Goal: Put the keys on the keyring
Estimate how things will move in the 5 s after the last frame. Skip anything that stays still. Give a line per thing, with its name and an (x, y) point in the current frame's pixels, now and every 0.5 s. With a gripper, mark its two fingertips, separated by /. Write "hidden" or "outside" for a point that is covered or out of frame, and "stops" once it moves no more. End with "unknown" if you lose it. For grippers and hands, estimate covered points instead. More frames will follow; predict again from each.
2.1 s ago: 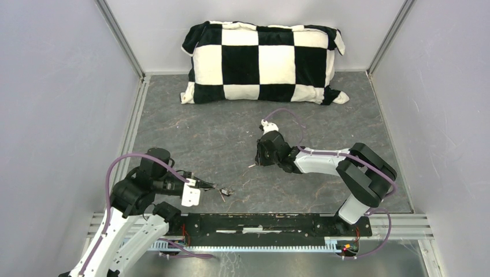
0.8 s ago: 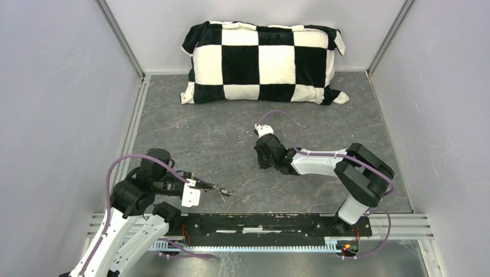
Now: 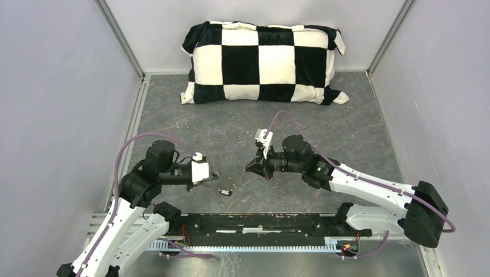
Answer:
key with red tag: (246, 171) (228, 176) (222, 176) stops
robot's right gripper: (246, 168)/(246, 168) (226, 169)/(226, 169) (221, 175)/(221, 175) (219, 175)/(219, 175) (217, 172)/(217, 172) (214, 170)/(214, 170) (220, 171)/(220, 171) (218, 173)/(218, 173) (218, 171)/(218, 171) (216, 170)/(216, 170) (215, 170)/(215, 170)

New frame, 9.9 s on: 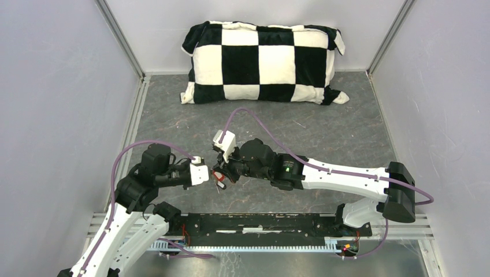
key with red tag: (218, 175) (217, 174) (217, 172) (218, 171) (219, 173) (220, 181) (221, 185) (220, 191) (215, 214) stops
key with black tag: (221, 185) (221, 184) (220, 181) (219, 177) (219, 174) hidden hidden hidden hidden (225, 180) (229, 177)
flat metal keyring: (211, 172) (211, 171) (210, 170) (212, 168) (216, 167) (223, 176) (223, 177) (222, 178) (219, 182) (222, 174) (225, 173)
robot's right gripper: (214, 166)/(214, 166) (214, 160)/(214, 160) (215, 159)/(215, 159) (218, 155)/(218, 155) (221, 159)/(226, 149) (226, 166)/(224, 146) (221, 181)/(216, 167) (216, 175)/(216, 175) (215, 166)/(215, 166) (216, 169)/(216, 169) (217, 171)/(217, 171)

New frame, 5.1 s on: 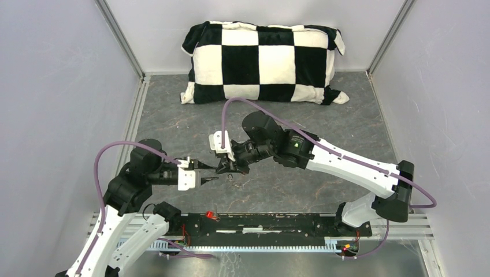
key with black tag: (230, 177) (225, 202) (238, 202) (245, 195) (234, 180) (236, 177) (237, 174) (227, 167) (217, 160) stops
flat metal keyring: (225, 173) (221, 185) (223, 185) (232, 177) (224, 164) (225, 161) (227, 160) (223, 157) (215, 155) (213, 156) (208, 154)
robot's left gripper: (219, 169)/(219, 177) (216, 165)/(218, 176) (218, 171)/(218, 174) (217, 165)/(218, 178) (209, 153)/(215, 166) (215, 158)/(220, 172) (217, 150)/(227, 172) (215, 146)/(226, 165) (213, 150)/(217, 155) (215, 157)/(215, 157) (212, 154)/(212, 154)
robot's right gripper: (217, 171)/(217, 171) (220, 171)/(220, 171) (218, 170)/(218, 170) (217, 162)/(217, 162) (220, 152)/(220, 152) (219, 152)/(219, 152) (215, 143)/(215, 143) (212, 144)/(212, 144) (216, 145)/(216, 145) (221, 149)/(221, 149) (222, 149)/(222, 149)

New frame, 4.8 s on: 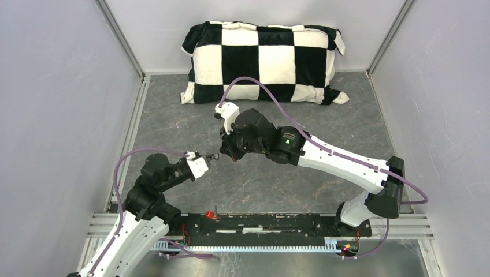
key with black tag: (216, 157) hidden (234, 207) (242, 186) (239, 168) (235, 161) (231, 157) (227, 154) (226, 158) (224, 162) (223, 165)
flat metal keyring: (211, 156) (204, 150) (231, 183) (236, 168) (234, 157) (230, 152) (225, 149) (222, 146) stops
robot's left gripper: (214, 155)/(214, 155) (211, 156)/(211, 156) (208, 157)/(208, 157) (216, 155)/(224, 176) (224, 147)/(233, 167) (226, 142)/(232, 152) (223, 144)/(223, 144) (220, 145)/(220, 145) (217, 146)/(217, 146) (218, 147)/(218, 147) (225, 148)/(225, 148)
robot's right gripper: (221, 149)/(221, 149) (224, 155)/(224, 155) (230, 164)/(230, 164) (228, 156)/(228, 156) (225, 139)/(225, 139) (223, 137)/(223, 137) (224, 136)/(224, 136) (226, 141)/(226, 141) (227, 144)/(227, 144) (220, 147)/(229, 141) (236, 142)/(245, 125)

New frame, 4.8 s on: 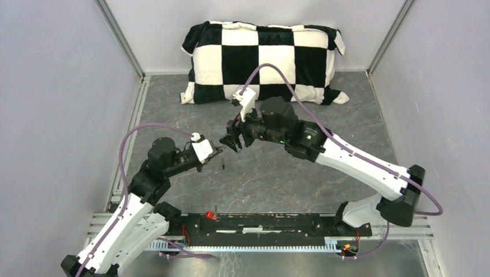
key with black tag: (223, 165) hidden hidden hidden hidden hidden hidden hidden (212, 147) (211, 147) (236, 167)
flat metal keyring: (219, 150) (223, 147) (226, 145) (227, 145) (226, 145) (225, 144) (226, 144) (217, 140) (210, 138) (212, 138) (226, 153)
robot's left gripper: (222, 149)/(222, 149) (226, 139)/(226, 139) (223, 137)/(223, 137) (223, 140)/(223, 140) (222, 139)/(222, 139) (220, 139)/(220, 139) (220, 139)/(220, 139) (218, 137)/(218, 137) (212, 132)/(212, 132) (211, 133)/(211, 133) (207, 134)/(216, 149)
robot's right gripper: (221, 139)/(231, 125) (242, 145)/(250, 128) (228, 140)/(233, 129) (221, 137)/(227, 127) (218, 134)/(223, 127) (218, 131)/(219, 129) (221, 127)/(221, 127) (220, 123)/(220, 123) (218, 124)/(218, 124) (220, 126)/(220, 126) (222, 137)/(222, 137)

